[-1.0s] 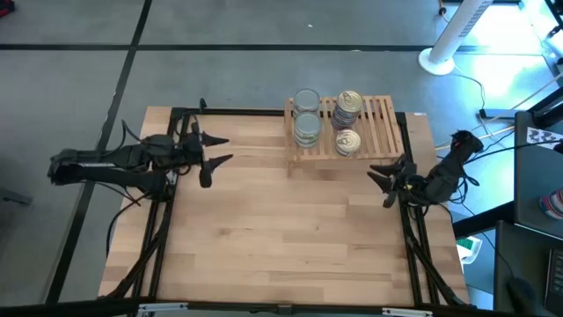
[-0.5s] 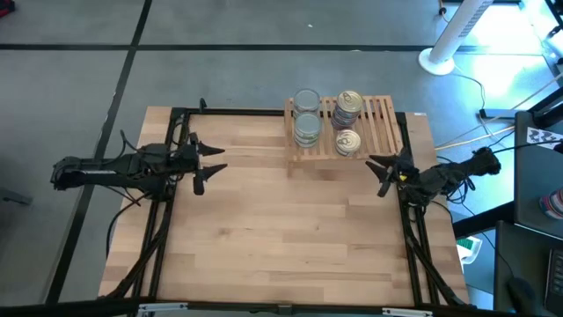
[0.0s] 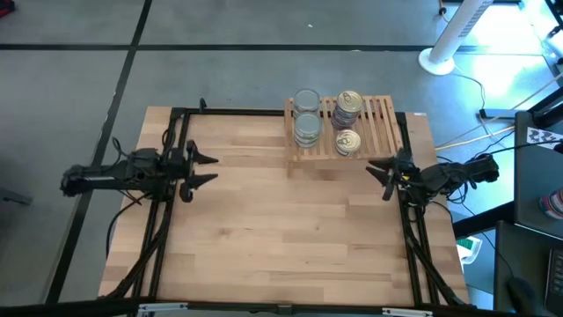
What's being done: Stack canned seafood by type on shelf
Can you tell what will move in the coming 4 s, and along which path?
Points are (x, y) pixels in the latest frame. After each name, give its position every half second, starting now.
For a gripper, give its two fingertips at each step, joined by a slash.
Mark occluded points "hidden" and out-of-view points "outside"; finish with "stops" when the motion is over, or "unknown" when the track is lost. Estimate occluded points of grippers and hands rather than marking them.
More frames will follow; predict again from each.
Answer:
robot's left gripper: (219, 161)/(218, 175) (221, 165)/(220, 179) (223, 170)/(222, 183) stops
robot's right gripper: (366, 167)/(368, 162) (359, 176)/(361, 170) (358, 179)/(360, 173) (357, 186)/(358, 179) (355, 192)/(355, 185) (353, 180)/(353, 174) stops

